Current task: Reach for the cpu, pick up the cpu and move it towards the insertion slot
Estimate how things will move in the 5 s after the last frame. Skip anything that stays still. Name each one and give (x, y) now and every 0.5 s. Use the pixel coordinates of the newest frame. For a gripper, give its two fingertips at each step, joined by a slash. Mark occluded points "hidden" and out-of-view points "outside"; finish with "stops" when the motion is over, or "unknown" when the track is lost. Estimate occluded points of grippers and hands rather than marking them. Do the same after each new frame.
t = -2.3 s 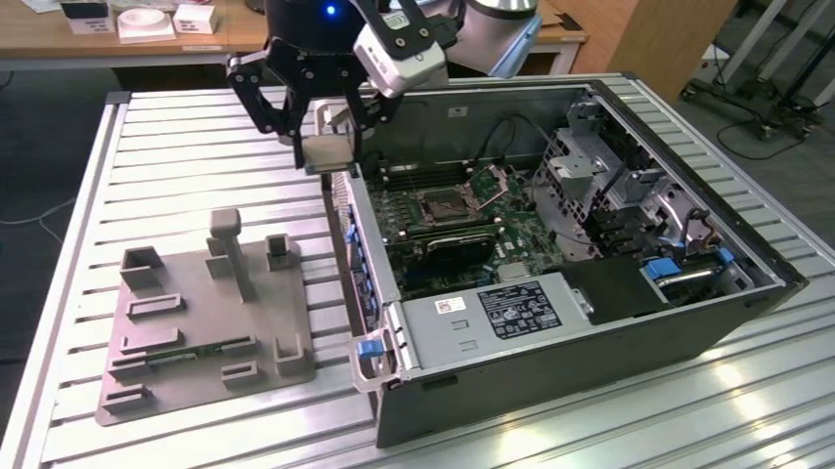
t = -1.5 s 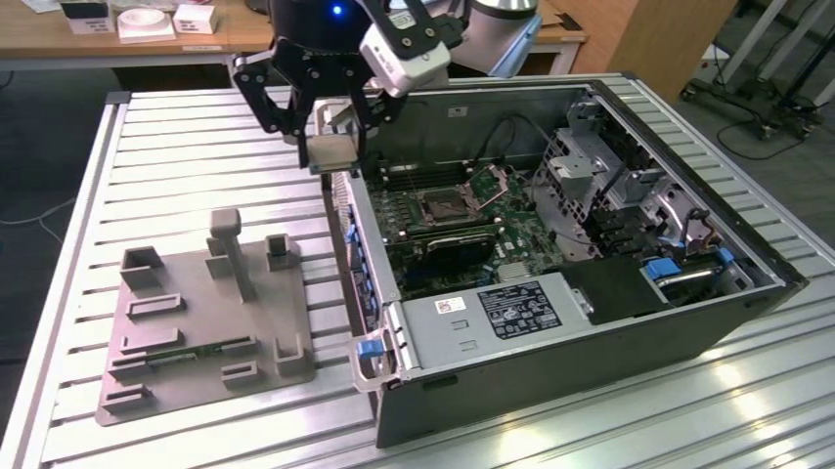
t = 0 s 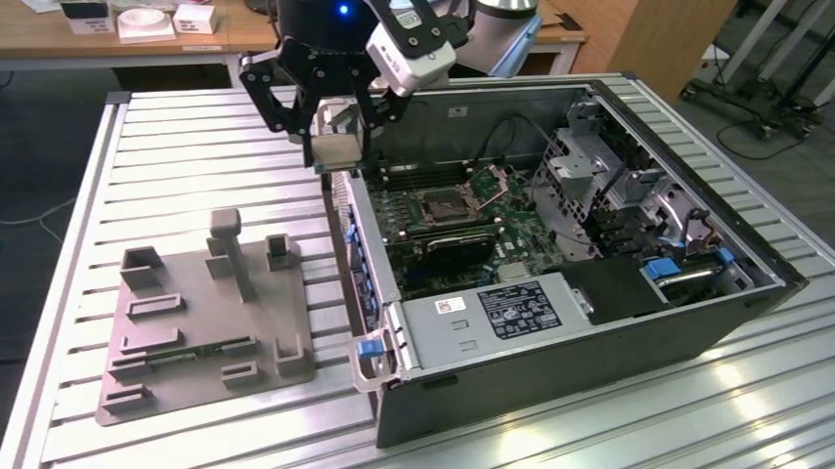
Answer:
silver square cpu: (335, 152) (337, 152) (339, 152) (341, 152) (342, 152) (343, 152) (344, 151) (347, 151) (349, 151) stops
gripper: (365, 154)/(317, 158) (366, 154)/(318, 158) (367, 154)/(320, 158) (368, 154)/(321, 158) (370, 153)/(322, 158) (371, 153)/(323, 158) (371, 153)/(324, 158) (373, 153)/(326, 157) (375, 153)/(328, 157) stops

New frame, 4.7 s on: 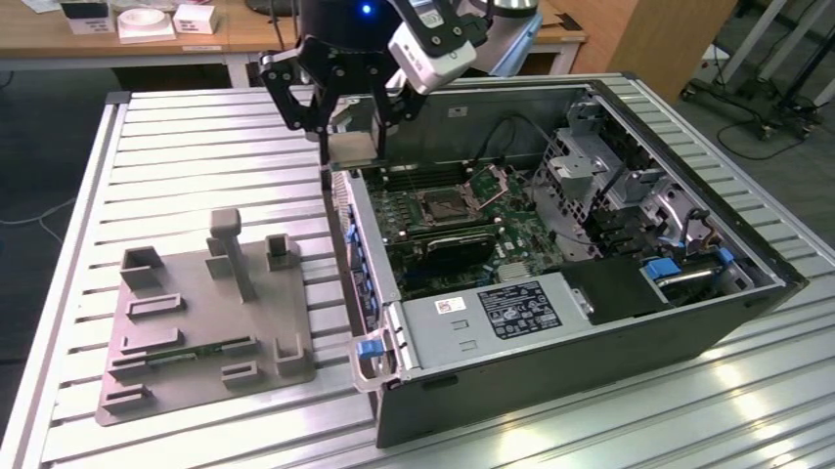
silver square cpu: (352, 150) (355, 150) (357, 150) (359, 150) (361, 149) (363, 149) (365, 148) (367, 148) (370, 148) stops
gripper: (379, 152)/(332, 157) (381, 152)/(335, 157) (383, 152)/(337, 156) (385, 152)/(339, 156) (387, 152)/(341, 156) (389, 152)/(343, 156) (390, 151)/(344, 156) (391, 151)/(346, 156) (393, 151)/(347, 155) (396, 151)/(351, 155) (401, 150)/(356, 155)

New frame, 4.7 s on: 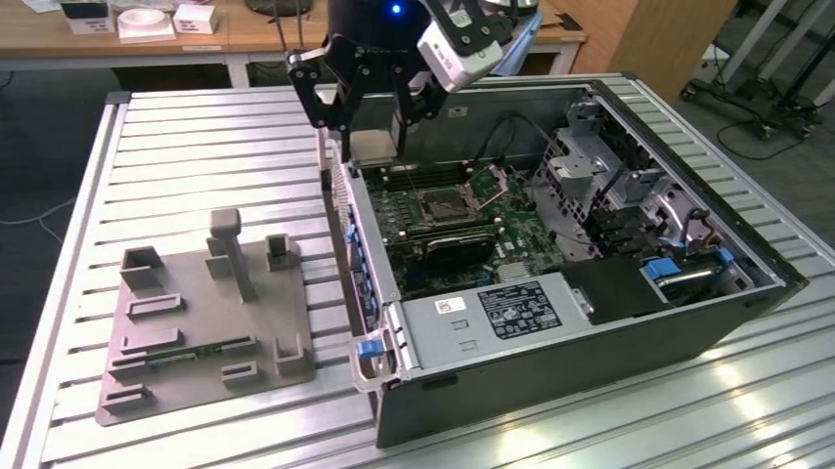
silver square cpu: (373, 147) (377, 147) (386, 147) (399, 146) (419, 146) (439, 146) (459, 145) (475, 144) (487, 144) (496, 142) (491, 137)
gripper: (398, 151)/(353, 155) (403, 150)/(358, 155) (404, 150)/(359, 154) (416, 151)/(372, 155) (437, 150)/(394, 154) (457, 149)/(416, 153) (476, 149)/(437, 152) (495, 148)/(457, 151) (512, 147)/(475, 150) stops

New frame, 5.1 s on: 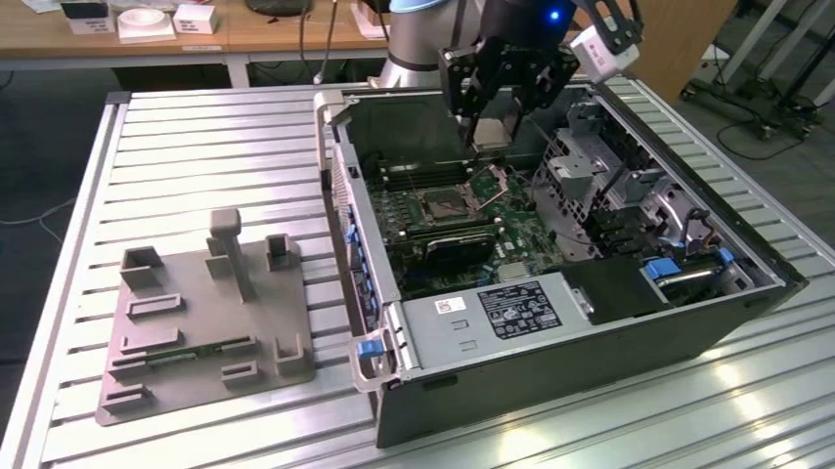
silver square cpu: (491, 135) (485, 128) (480, 121) (476, 115) (476, 113) (477, 111) stops
gripper: (509, 141)/(472, 144) (503, 133)/(467, 136) (498, 125)/(462, 128) (493, 119)/(458, 122) (492, 116)/(458, 119) (494, 114)/(460, 116) stops

